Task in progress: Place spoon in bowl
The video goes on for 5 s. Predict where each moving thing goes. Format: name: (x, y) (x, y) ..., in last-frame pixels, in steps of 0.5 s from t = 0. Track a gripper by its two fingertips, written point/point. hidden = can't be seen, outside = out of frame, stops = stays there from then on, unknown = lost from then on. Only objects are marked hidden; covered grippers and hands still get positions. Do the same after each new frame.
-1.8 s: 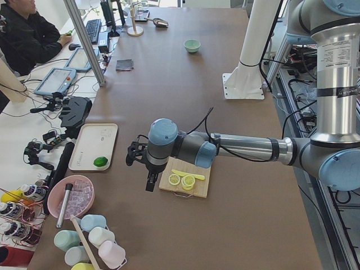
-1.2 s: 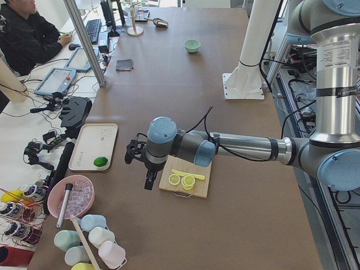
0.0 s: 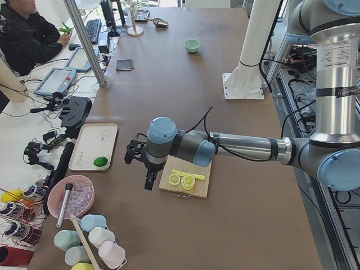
robot's left gripper: (149, 187)/(154, 168) (148, 186)/(154, 167) (147, 185)/(152, 166) (147, 185)/(152, 166) (147, 186)/(152, 167) (147, 187)/(152, 167) (147, 186)/(153, 167) (141, 179)/(148, 160) (131, 158)/(139, 142) (128, 152)/(136, 137) (129, 149)/(136, 133)
robot's right gripper: (183, 3)/outside (183, 3)/outside (183, 3)/outside (183, 3)/outside (183, 4)/outside (183, 4)/outside (183, 3)/outside (180, 4)/outside (177, 13)/(175, 10) (174, 24)/(173, 21) (177, 35)/(175, 32)

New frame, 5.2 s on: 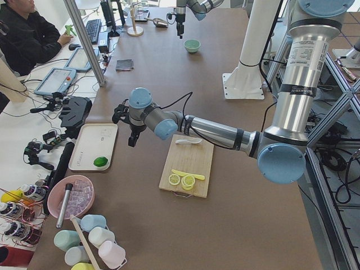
green bowl: (192, 46) (192, 46) (190, 46) (188, 48) (184, 50) (173, 63) (172, 73) (173, 81) stops
robot's left gripper: (133, 145)/(140, 130) (136, 143)/(143, 129) (136, 142)/(143, 128) (135, 142)/(142, 128) (135, 141)/(142, 127) (133, 140)/(141, 126) (133, 140)/(141, 125) (135, 139)/(142, 125) (150, 134)/(155, 120) (168, 139)/(169, 125) (178, 146)/(178, 133)
robot's right gripper: (180, 39)/(178, 36) (186, 43)/(183, 40) (188, 44)/(185, 41) (187, 44)/(187, 44) (182, 47)/(182, 47) (172, 59)/(172, 59) (169, 70)/(169, 70) (171, 77)/(171, 77) (170, 79)/(169, 77) (162, 67)/(162, 62) (158, 53)/(158, 50)

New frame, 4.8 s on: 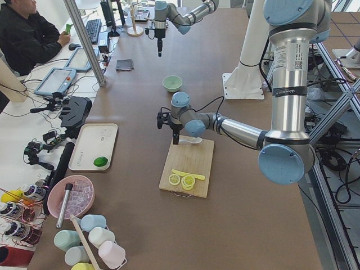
white spoon: (190, 141) (190, 141) (190, 141) (192, 137) (182, 113) (170, 88) (166, 76) (170, 78) (174, 79) hidden hidden
robot's left gripper: (175, 144)/(175, 131) (181, 146)/(181, 134) (182, 143)/(182, 138) (186, 138)/(186, 137) (176, 116)/(176, 115) (164, 81)/(164, 80) (157, 78)/(157, 77) (167, 79)/(167, 78) (169, 79)/(169, 78) (160, 82)/(161, 71) (146, 88)/(150, 77)
robot's right gripper: (159, 57)/(159, 53) (158, 51)/(157, 47) (158, 51)/(157, 47) (158, 50)/(157, 47) (158, 48)/(158, 45) (157, 41)/(158, 38) (159, 34)/(159, 29) (159, 30)/(159, 26) (158, 27)/(159, 23) (158, 26)/(160, 22) (159, 25)/(161, 20)

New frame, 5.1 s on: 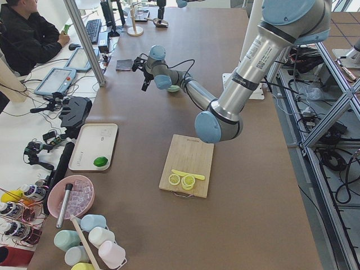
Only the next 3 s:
robot's left gripper: (144, 91)/(149, 80) (125, 114)/(134, 103) (118, 141)/(129, 128) (125, 179)/(134, 162) (133, 194)/(138, 174) (134, 196)/(139, 175) (135, 197)/(140, 176)
robot's right gripper: (160, 24)/(162, 20) (165, 19)/(167, 15) (172, 13)/(173, 8) (177, 9)/(179, 4) stops

